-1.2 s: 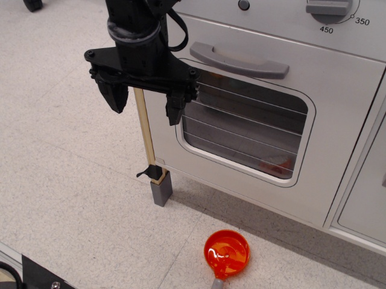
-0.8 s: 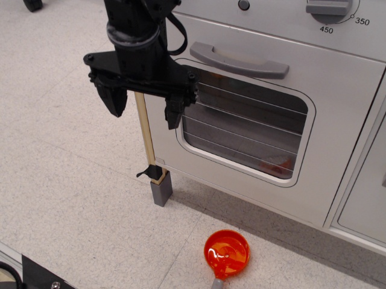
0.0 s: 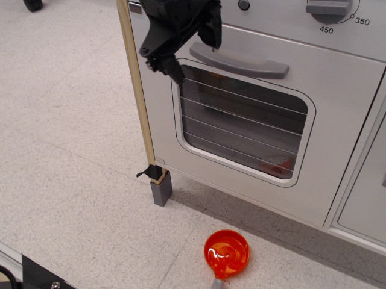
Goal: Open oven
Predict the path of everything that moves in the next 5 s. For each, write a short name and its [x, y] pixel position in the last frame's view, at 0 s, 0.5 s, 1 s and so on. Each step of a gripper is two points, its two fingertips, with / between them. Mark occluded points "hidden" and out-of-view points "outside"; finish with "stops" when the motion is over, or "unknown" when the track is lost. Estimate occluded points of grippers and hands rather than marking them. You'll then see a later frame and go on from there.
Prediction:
white oven door with window and gray handle: [252, 116] [252, 116] [252, 116] [252, 117] [248, 123] [247, 124] [247, 125] [246, 126] [246, 126] [238, 136] [206, 153]
black robot gripper: [180, 83]/[217, 48] [194, 81]/[216, 44] [207, 87]/[226, 50] [214, 98]/[233, 60] [209, 109]/[229, 69] [208, 88]/[235, 48] [207, 67]/[240, 26] [217, 56]/[253, 14] [257, 85]/[287, 46] [243, 116]/[270, 69] [184, 128]/[225, 93]

